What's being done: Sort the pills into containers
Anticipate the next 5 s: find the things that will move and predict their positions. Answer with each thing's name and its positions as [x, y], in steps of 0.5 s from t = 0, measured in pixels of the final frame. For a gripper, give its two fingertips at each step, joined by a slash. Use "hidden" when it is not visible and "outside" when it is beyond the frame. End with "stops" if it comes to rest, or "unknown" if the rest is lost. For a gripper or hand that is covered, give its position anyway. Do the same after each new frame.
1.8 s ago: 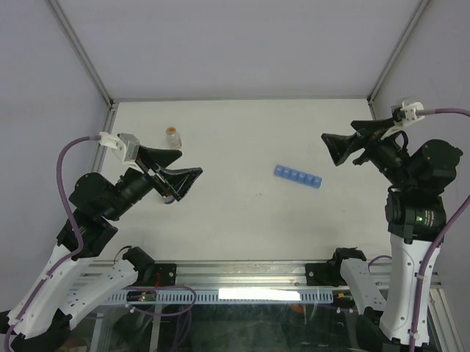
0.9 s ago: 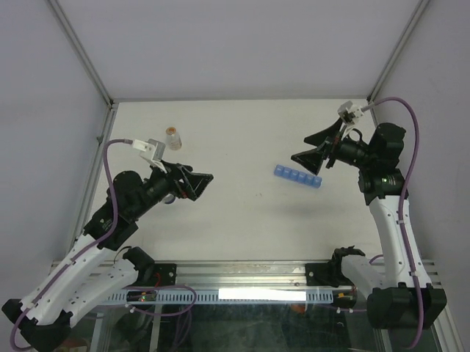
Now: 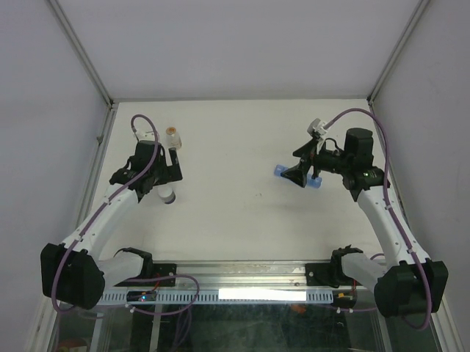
white pill bottle: [168, 195] [168, 195] [168, 195] [171, 195] [174, 194] [186, 196] [201, 192] [201, 191] [201, 191] [201, 191] hidden
robot's left gripper: [153, 178]/[178, 173] [154, 186]/[178, 180] [157, 191]/[178, 186] [162, 191]/[177, 187] [167, 191]/[179, 188] [179, 192]/[191, 191] [191, 188]/[209, 187] [194, 170]/[216, 169] [218, 155]/[234, 166] [238, 163]/[252, 182] [239, 165]/[254, 183]
robot's right gripper: [281, 173]/[292, 154] [279, 175]/[290, 156] [278, 176]/[289, 157] [278, 176]/[288, 157] [278, 177]/[288, 158] [277, 177]/[288, 159] [278, 177]/[289, 158] [288, 178]/[300, 159] [300, 182]/[308, 167] [300, 178]/[307, 164] [297, 181]/[303, 168]

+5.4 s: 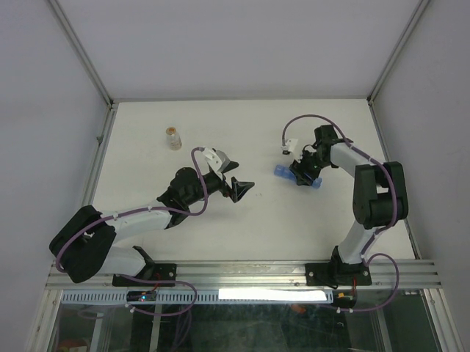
blue pill organizer: [297, 176] [293, 172] [286, 171] [280, 178] [278, 181] [277, 181] [272, 180] [272, 181] [275, 187] [275, 190] [281, 187]
robot's left gripper: [239, 164]/[254, 183] [240, 166]/[255, 182] [248, 159]/[262, 161] [259, 170]/[269, 166] [265, 173]/[268, 171] [263, 175]/[265, 173] [257, 173]/[259, 169] [259, 175]/[260, 172] [260, 178]/[262, 176] [262, 179]/[263, 179] [272, 177]/[275, 175]
robot's right gripper: [298, 183]/[302, 173] [296, 177]/[299, 170] [285, 179]/[286, 170] [281, 184]/[281, 174] [279, 187]/[280, 177] [283, 186]/[287, 165] [277, 192]/[280, 166] [274, 185]/[280, 165] [279, 174]/[283, 163] [283, 173]/[293, 158] [287, 172]/[298, 157]

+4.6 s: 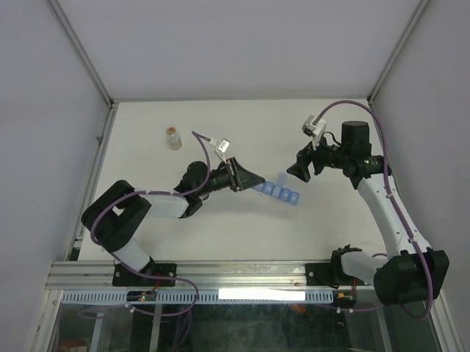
white pill bottle: [201, 191] hidden [201, 191] [201, 191] [201, 191] [201, 191] [201, 191] [202, 191] [231, 191] [259, 195] [268, 193]
robot's left gripper: [263, 179]/[264, 179] [274, 178]/[277, 176] [271, 180]/[280, 175] [254, 165]/[268, 161] [221, 165]/[238, 171] [192, 182]/[216, 181] [190, 186]/[206, 185] [194, 184]/[205, 184] [215, 181]/[223, 182] [255, 192]/[261, 195] [258, 185]/[264, 187]
robot's right gripper: [287, 170]/[298, 154] [288, 172]/[298, 157] [289, 172]/[300, 158] [289, 173]/[300, 159] [287, 180]/[295, 163] [272, 196]/[275, 173] [273, 198]/[276, 176] [273, 198]/[276, 176] [271, 201]/[273, 178] [265, 202]/[266, 178] [259, 205]/[261, 184]

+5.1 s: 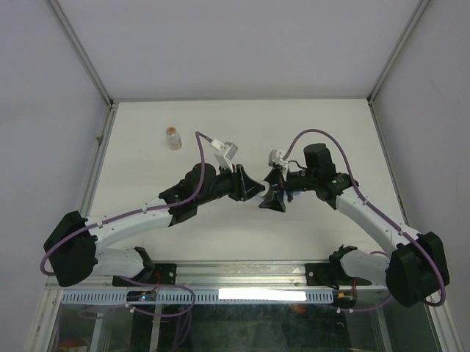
robot's left gripper: [258, 184]/[264, 186] [259, 182]/[265, 184] [243, 178]/[256, 192] [256, 180]/[261, 211] [265, 187]/[266, 208] [266, 193]/[266, 205] [267, 193]/[267, 204] [264, 188]/[268, 196] [255, 187]/[272, 198] [245, 188]/[255, 216] [263, 186]/[265, 207]
robot's right gripper: [259, 205]/[261, 185] [258, 202]/[260, 189] [260, 205]/[259, 192] [264, 215]/[261, 201] [265, 216]/[262, 203] [265, 217]/[262, 203] [265, 217]/[262, 203] [265, 211]/[263, 198] [264, 207]/[264, 195] [265, 211]/[264, 198] [266, 214]/[264, 201]

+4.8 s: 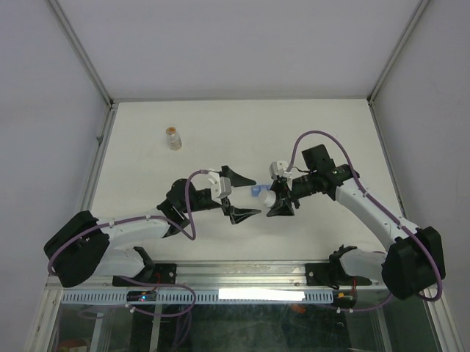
robot's left gripper: [256, 183]/[261, 210] [267, 191]/[267, 203] [262, 189]/[267, 195] [255, 186]/[271, 191] [249, 190]/[260, 216] [262, 181]/[267, 206] [265, 188]/[268, 203] [266, 192]/[268, 200] [264, 192]/[271, 198] [251, 186]/[267, 204] [256, 183]/[264, 208]

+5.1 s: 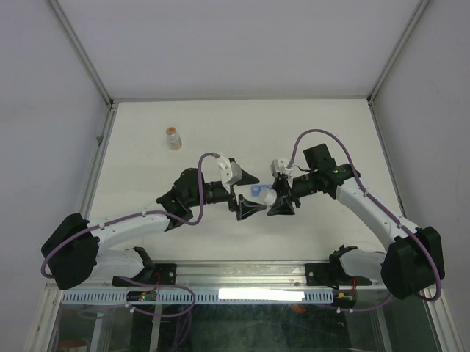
robot's left gripper: [259, 181]/[266, 205] [264, 185]/[268, 200] [266, 190]/[269, 199] [264, 191]/[270, 195] [262, 190]/[272, 193] [250, 187]/[267, 197] [244, 176]/[255, 202] [260, 175]/[266, 200] [263, 179]/[267, 197] [265, 186]/[267, 195] [264, 186]/[267, 191]

